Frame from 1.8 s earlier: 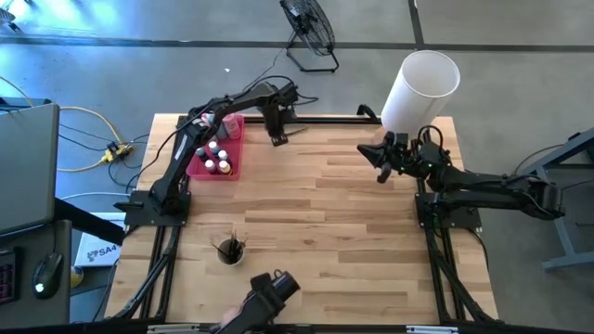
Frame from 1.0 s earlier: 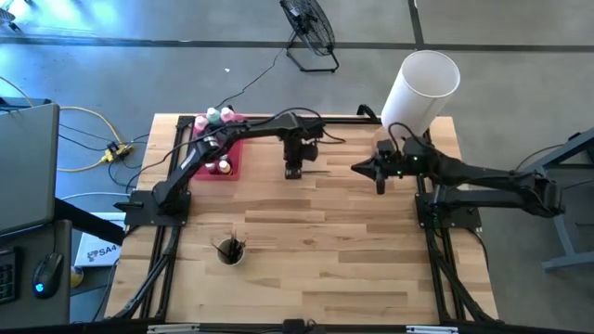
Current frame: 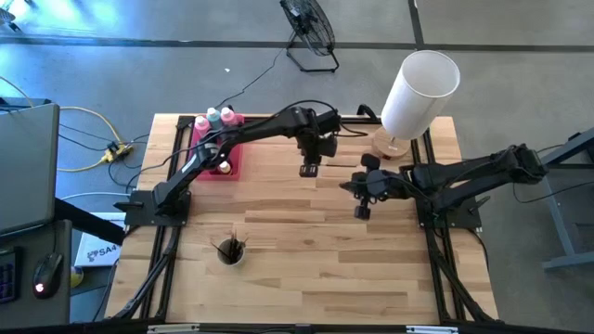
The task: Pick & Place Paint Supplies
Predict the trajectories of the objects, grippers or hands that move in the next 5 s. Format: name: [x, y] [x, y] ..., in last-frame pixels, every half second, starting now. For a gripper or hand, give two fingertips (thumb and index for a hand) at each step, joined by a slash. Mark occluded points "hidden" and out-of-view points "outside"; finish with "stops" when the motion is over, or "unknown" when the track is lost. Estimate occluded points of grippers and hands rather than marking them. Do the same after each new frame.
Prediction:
thin black paintbrush: [334, 165] [332, 168] [332, 172] [332, 175] [332, 178] stops
robot's left gripper: [318, 165]/[318, 165] [314, 166]/[314, 166] [316, 174]/[316, 174] [316, 177]/[316, 177] [317, 179]/[317, 179] [317, 180]/[317, 180] [317, 180]/[317, 180] [319, 176]/[319, 176] [317, 165]/[318, 172] [320, 160]/[320, 167] [308, 143]/[307, 151]
robot's right gripper: [342, 187]/[342, 187] [343, 174]/[343, 174] [342, 180]/[342, 180] [337, 188]/[335, 180] [340, 182]/[339, 174] [344, 179]/[342, 171] [343, 175]/[343, 175] stops

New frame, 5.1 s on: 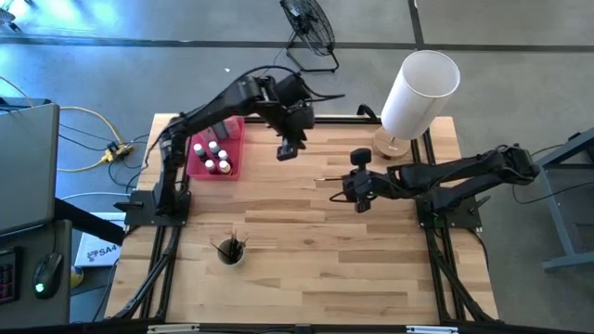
thin black paintbrush: [335, 179] [326, 175] [317, 170] [308, 166] [303, 167] [298, 167] [293, 168] [289, 170] [285, 171] [281, 172] [279, 173]
robot's left gripper: [305, 141]/[304, 149] [282, 157]/[283, 165] [237, 149]/[239, 157] [227, 148]/[229, 156] [229, 151]/[230, 159] [230, 157]/[230, 166] [236, 161]/[235, 170] [237, 163]/[236, 173] [237, 165]/[235, 175] [252, 167]/[250, 177] [266, 163]/[265, 172]
robot's right gripper: [342, 178]/[342, 177] [338, 183]/[338, 183] [318, 179]/[318, 179] [313, 173]/[313, 173] [300, 177]/[300, 177] [298, 179]/[298, 179] [298, 176]/[298, 176] [294, 177]/[294, 177] [284, 179]/[284, 179] stops

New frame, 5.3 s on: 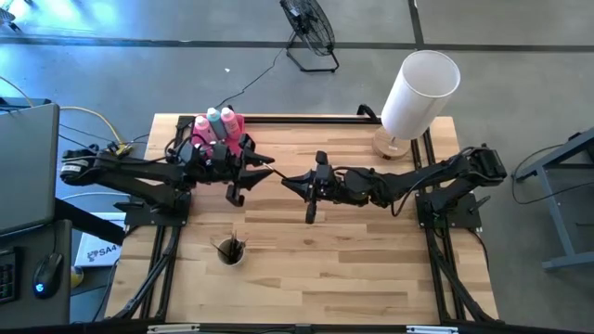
thin black paintbrush: [279, 173] [279, 173] [275, 173] [271, 173] [254, 173] [235, 184] [223, 196] [215, 216] [222, 233] [226, 241] [229, 245]
robot's left gripper: [274, 161]/[272, 171] [276, 166]/[274, 172] [275, 168]/[275, 169] [272, 167]/[272, 167] [248, 162]/[248, 162] [224, 170]/[224, 171] [225, 179]/[225, 179] [219, 199]/[219, 199] [227, 222]/[227, 222] [232, 237]/[232, 237] [238, 246]/[238, 247]
robot's right gripper: [284, 181]/[284, 181] [284, 181]/[284, 181] [284, 180]/[284, 179] [283, 180]/[286, 172] [296, 176]/[299, 164] [320, 163]/[321, 161] [324, 172]/[324, 172] [328, 158]/[328, 158] [331, 153]/[331, 153] stops

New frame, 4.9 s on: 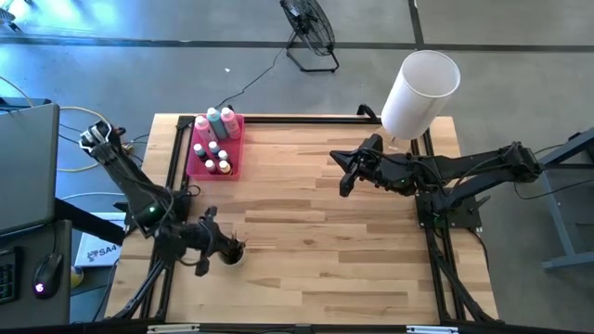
robot's left gripper: [237, 246]/[237, 246] [240, 245]/[240, 246] [239, 244]/[239, 251] [233, 235]/[232, 241] [248, 203]/[248, 204] [226, 174]/[226, 174] [213, 169]/[213, 169] [200, 166]/[200, 166] [202, 167]/[202, 167] [202, 169]/[202, 169] [216, 182]/[216, 182]
robot's right gripper: [331, 152]/[331, 152] [331, 153]/[331, 152] [329, 157]/[329, 157] [324, 167]/[324, 167] [347, 152]/[347, 152] [371, 148]/[371, 148] [385, 149]/[385, 149] [402, 149]/[402, 149] [421, 149]/[421, 149] [426, 160]/[426, 160] [396, 171]/[396, 171]

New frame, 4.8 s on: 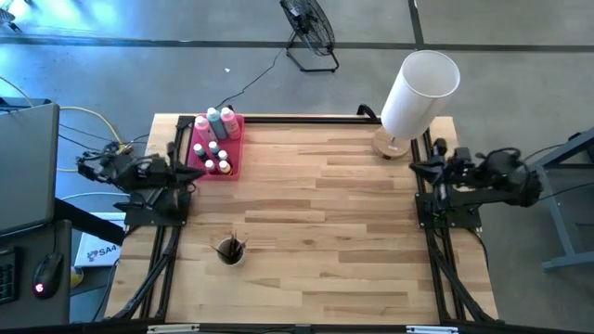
human hand: outside outside outside outside outside outside [12, 283]/[29, 261] [19, 280]/[36, 259] [26, 277]/[43, 257] stops
robot's left gripper: [207, 172]/[207, 172] [225, 192]/[225, 192] [233, 204]/[233, 204] stops
robot's right gripper: [411, 164]/[411, 164] [384, 181]/[384, 181] [375, 194]/[375, 194] stops

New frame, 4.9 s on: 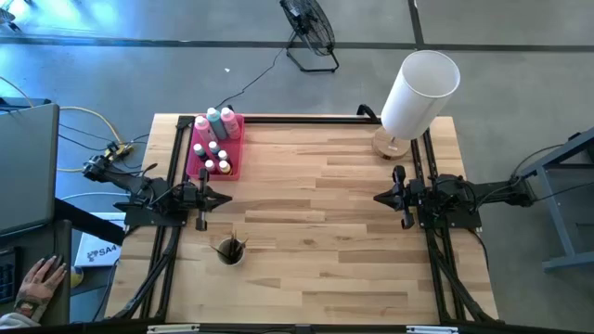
human hand: [27, 277]/[44, 259] [23, 279]/[39, 260] [17, 283]/[32, 263] [17, 284]/[32, 265] [17, 283]/[33, 263] [17, 283]/[33, 263] [19, 282]/[36, 262] outside outside outside outside

